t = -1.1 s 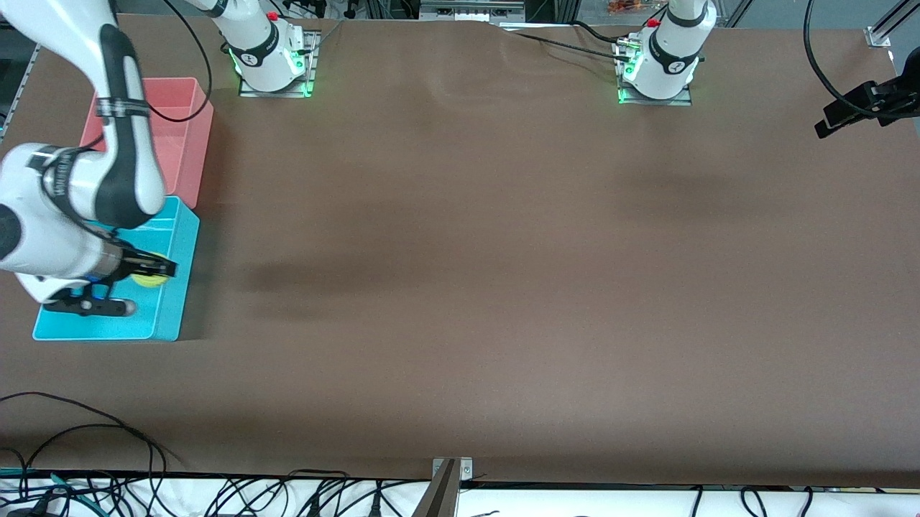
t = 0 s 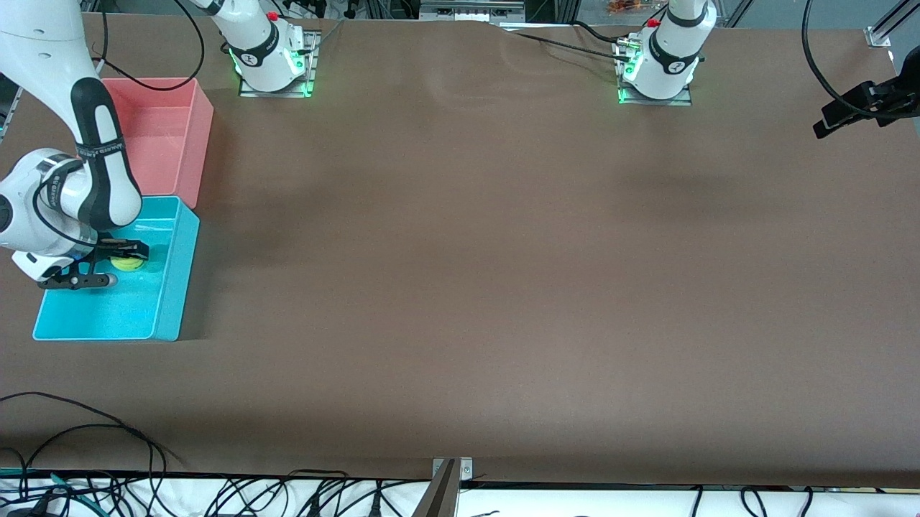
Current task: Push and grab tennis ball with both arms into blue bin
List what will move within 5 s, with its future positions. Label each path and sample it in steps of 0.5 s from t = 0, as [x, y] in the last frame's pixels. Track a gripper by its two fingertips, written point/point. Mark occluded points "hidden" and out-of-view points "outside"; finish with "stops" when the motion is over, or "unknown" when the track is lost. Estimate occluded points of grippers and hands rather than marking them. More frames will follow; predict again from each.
robot's right gripper: [116, 257]/[144, 256] [102, 264]/[143, 260] [64, 276]/[110, 271] [42, 281]/[91, 275] [27, 275]/[79, 273] [45, 261]/[99, 265] [72, 235]/[124, 245] [85, 221]/[136, 230] [80, 219]/[130, 229] stops

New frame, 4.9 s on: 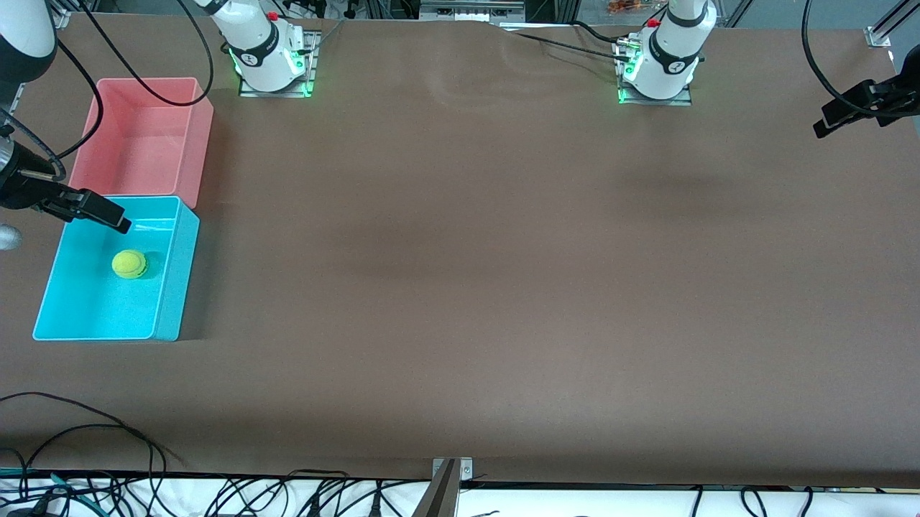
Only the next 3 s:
robot's left gripper: [819, 131]/[876, 121] [819, 131]/[876, 121] [809, 126]/[866, 117] [796, 125]/[854, 117] [782, 125]/[842, 119] [789, 141]/[849, 134] [794, 144]/[853, 136]
robot's right gripper: [75, 217]/[125, 228] [77, 215]/[127, 224] [78, 213]/[129, 219] [75, 211]/[128, 217] [73, 209]/[126, 216] [64, 204]/[118, 210] [51, 196]/[106, 205]

